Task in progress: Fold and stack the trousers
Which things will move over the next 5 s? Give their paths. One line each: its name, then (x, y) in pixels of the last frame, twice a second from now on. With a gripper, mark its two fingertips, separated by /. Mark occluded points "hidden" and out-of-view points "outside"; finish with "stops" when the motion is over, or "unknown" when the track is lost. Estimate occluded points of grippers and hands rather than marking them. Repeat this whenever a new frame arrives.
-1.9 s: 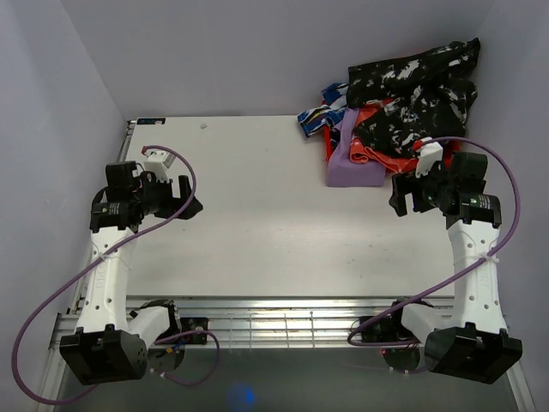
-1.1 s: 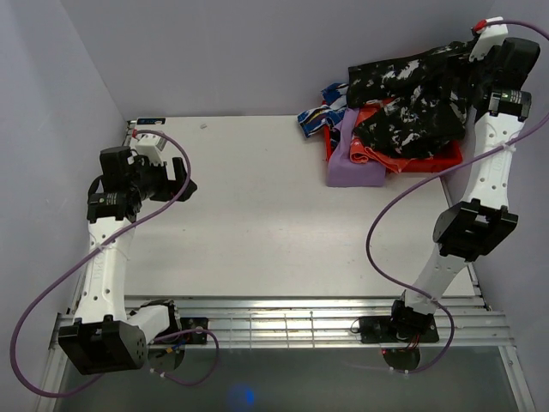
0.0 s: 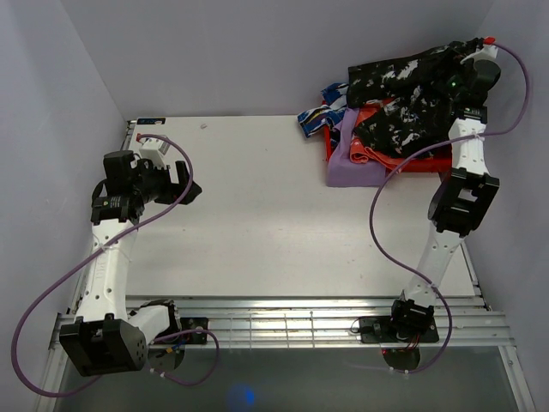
black white-speckled trousers: (416, 100) (416, 98) (431, 88) (429, 83) (387, 103) (315, 170) (296, 194) (269, 227) (257, 230) stops
robot's left gripper: (177, 186)/(201, 189) (179, 187)/(203, 189) (179, 186)/(203, 188) (174, 185)/(199, 186) (189, 175)/(209, 181) (227, 187)/(239, 206) (240, 200)/(248, 223) (193, 181)/(211, 198) (165, 171)/(187, 172) (271, 216)/(274, 242) (320, 271)/(314, 299)
robot's right gripper: (420, 63)/(439, 72) (422, 64)/(426, 67) (452, 16)/(452, 17) outside outside outside (283, 21)/(283, 20) (234, 120)/(235, 120) (205, 157)/(213, 139) (325, 184)/(334, 177) (335, 222)/(341, 220)

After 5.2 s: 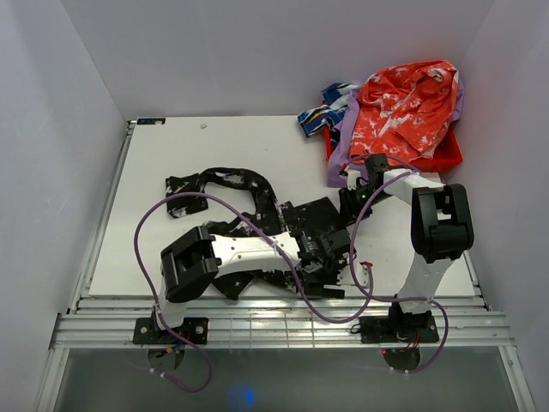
black white-speckled trousers: (256, 233) (255, 232) (248, 223) (234, 216) (229, 212) (246, 218) (244, 220) (238, 217) (234, 196) (238, 164) (240, 176)
robot's left gripper: (321, 268)/(317, 294) (312, 274)/(312, 274) (283, 188)/(283, 188) (169, 147)/(169, 147) (148, 170)/(148, 170) (162, 188)/(183, 197) (211, 159)/(226, 169) (226, 179)/(228, 181) (198, 129)/(198, 129) (177, 104)/(178, 104) (154, 118)/(175, 126)
robot's right gripper: (338, 226)/(344, 225) (344, 226)/(348, 226) (337, 223)/(346, 223) (337, 223)/(337, 223) (390, 215)/(390, 215) (427, 224)/(427, 224) (419, 229)/(419, 229) (420, 233)/(420, 233) (430, 234)/(430, 234) (442, 230)/(446, 229) (417, 221)/(439, 215)

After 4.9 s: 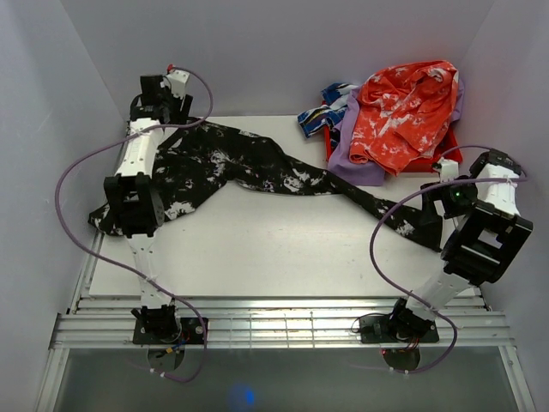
black white-speckled trousers: (240, 177) (238, 173) (238, 173) (239, 173) (243, 173) (251, 182) (257, 189) (259, 189) (261, 190) (262, 193) (262, 196)
robot's left gripper: (163, 111)/(183, 119) (121, 204)/(143, 212) (123, 227)/(138, 241) (121, 223)/(129, 238) (148, 201)/(148, 201) (230, 150)/(230, 150) (268, 188)/(268, 188) (270, 190)/(270, 190) (254, 183)/(258, 188) (178, 167)/(194, 163) (174, 197)/(192, 193)
robot's right gripper: (420, 223)/(443, 218) (354, 193)/(370, 180) (337, 194)/(352, 184) (339, 195)/(354, 184) (347, 194)/(362, 185) (341, 187)/(353, 178) (309, 200)/(313, 182) (281, 218)/(286, 196) (279, 209)/(279, 209) (294, 244)/(294, 244) (285, 260)/(285, 259)

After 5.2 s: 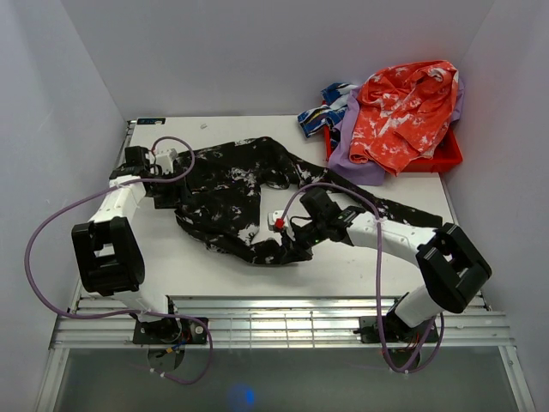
black white-speckled trousers: (262, 197) (261, 197) (260, 196) (255, 197) (252, 205) (254, 212) (255, 215) (256, 215) (256, 216) (250, 223) (244, 229)
robot's left gripper: (180, 206)/(197, 203) (190, 206)/(190, 206) (158, 176)/(158, 176) (143, 174)/(143, 174) (140, 198)/(140, 198) (133, 204)/(133, 204) (131, 209)/(131, 209) (126, 213)/(143, 216) (135, 217)/(147, 218) (133, 237)/(133, 237) (112, 250)/(133, 255)
robot's right gripper: (280, 262)/(279, 262) (275, 260)/(275, 260) (329, 254)/(329, 254) (394, 258)/(394, 258) (441, 241)/(441, 241) (456, 265)/(457, 263) (464, 254)/(465, 253) (461, 229)/(461, 228) (452, 231)/(453, 231) (458, 250)/(459, 249) (433, 248)/(448, 237)

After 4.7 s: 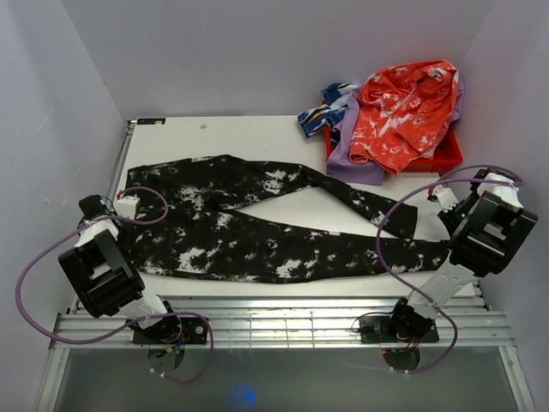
robot's left gripper: (124, 248)/(124, 248) (108, 223)/(129, 228) (135, 205)/(151, 207) (141, 215)/(157, 217) (132, 221)/(150, 221) (125, 229)/(142, 228) stops
robot's right gripper: (455, 248)/(456, 248) (434, 216)/(451, 204) (396, 242)/(404, 232) (395, 234)/(403, 221) (403, 235)/(403, 234) (439, 196)/(439, 195) (448, 194)/(448, 194) (443, 192)/(459, 182) (408, 246)/(414, 233) (402, 244)/(408, 233) (411, 226)/(411, 226)

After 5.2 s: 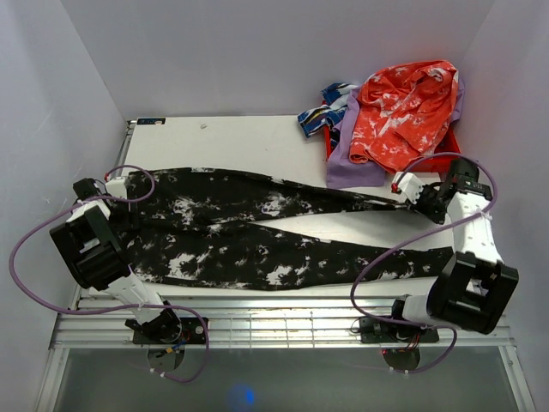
black white-speckled trousers: (249, 230) (257, 232) (261, 233) (261, 233) (261, 233) (261, 233) (262, 233) (264, 233) stops
robot's left gripper: (123, 227)/(141, 226) (123, 227)/(141, 226) (123, 226)/(143, 225) (139, 208)/(157, 217) (158, 228)/(173, 238) (157, 224)/(173, 234) (158, 221)/(173, 230) (154, 213)/(171, 222) (145, 203)/(164, 209) (138, 205)/(158, 209) (134, 206)/(154, 209)
robot's right gripper: (422, 214)/(422, 214) (441, 206)/(441, 206) (431, 199)/(442, 190) (433, 215)/(445, 203) (446, 267)/(462, 256) (442, 264)/(456, 255) (444, 252)/(444, 252) (477, 232)/(477, 232) (457, 248)/(457, 248) (454, 211)/(454, 211) (423, 207)/(438, 200)

